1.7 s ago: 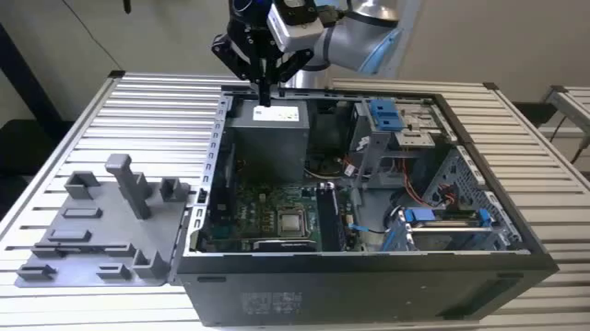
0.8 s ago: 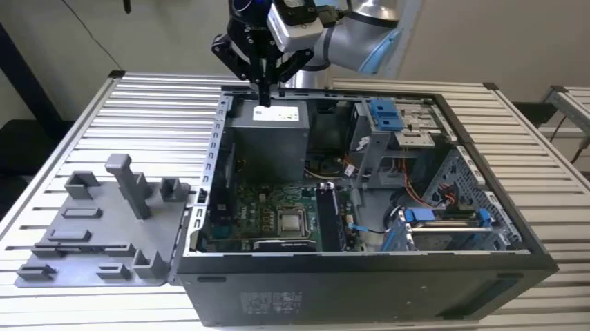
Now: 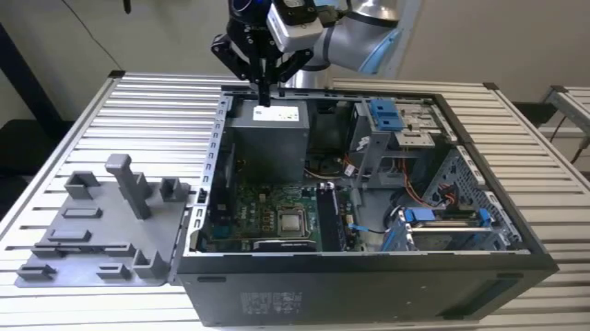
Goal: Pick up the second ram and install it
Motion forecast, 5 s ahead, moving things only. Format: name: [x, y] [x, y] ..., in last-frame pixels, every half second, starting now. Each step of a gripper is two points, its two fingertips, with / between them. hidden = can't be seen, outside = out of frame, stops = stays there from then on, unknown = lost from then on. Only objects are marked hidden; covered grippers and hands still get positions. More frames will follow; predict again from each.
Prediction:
gripper: [265, 101]/[264, 101] [264, 101]/[263, 101] [258, 101]/[258, 101] [254, 101]/[254, 101] [248, 101]/[247, 101] [242, 101]/[242, 101] [239, 101]/[238, 101] [236, 102]/[236, 101] [232, 102]/[231, 102] [223, 102]/[223, 102] [216, 102]/[216, 102]

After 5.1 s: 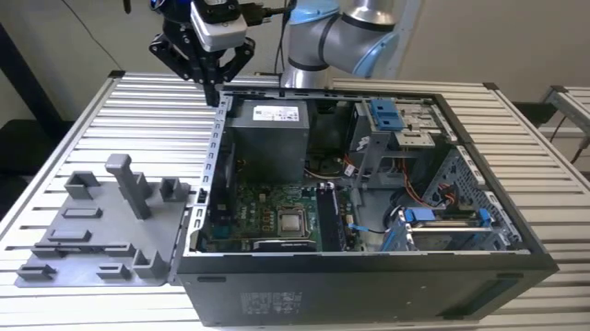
gripper: [215, 102]/[214, 102] [209, 102]/[209, 102] [203, 102]/[202, 102] [196, 102]/[195, 102] [189, 102]/[188, 102] [181, 102]/[181, 102] [174, 102]/[173, 102] [166, 102]/[166, 102] [158, 102]/[158, 102] [150, 102]/[150, 102] [142, 102]/[142, 102]

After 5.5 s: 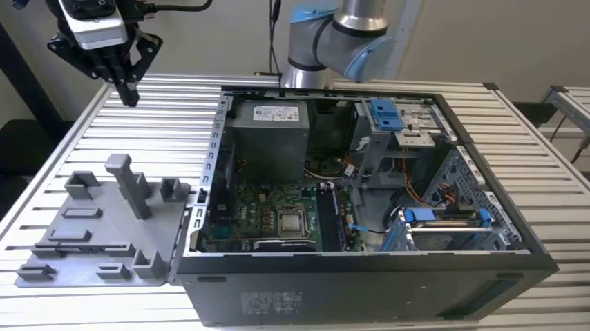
gripper: [133, 102]/[133, 102] [123, 102]/[122, 102] [112, 103]/[112, 103] [99, 105]/[98, 105] [86, 106]/[85, 106] [74, 106]/[74, 106] [72, 106]/[71, 106] [72, 107]/[71, 107] [68, 112]/[68, 112] [65, 117]/[64, 117] [60, 124]/[59, 124]

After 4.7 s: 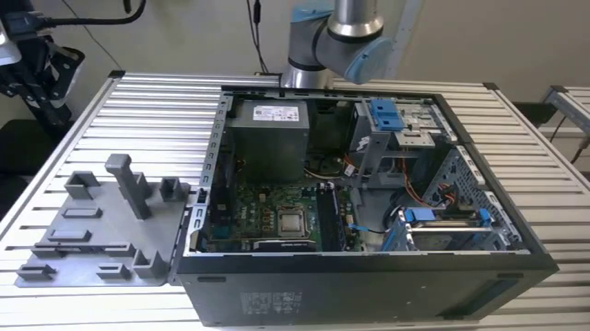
gripper: [63, 120]/[62, 120] [57, 127]/[57, 127] [51, 136]/[50, 136] [44, 143]/[43, 143] [37, 150]/[37, 150] [32, 154]/[31, 154] stops

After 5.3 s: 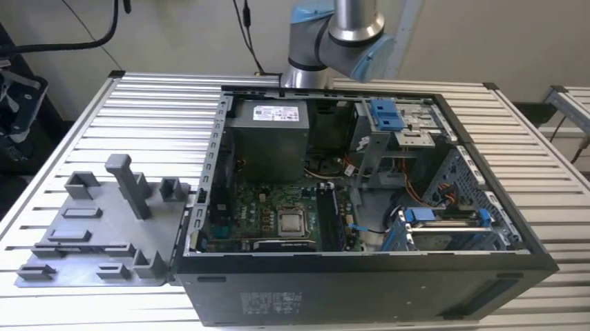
gripper: [26, 155]/[26, 155] [25, 157]/[24, 157] [23, 158]/[23, 158] [22, 160]/[21, 160] [20, 162]/[20, 162] stops

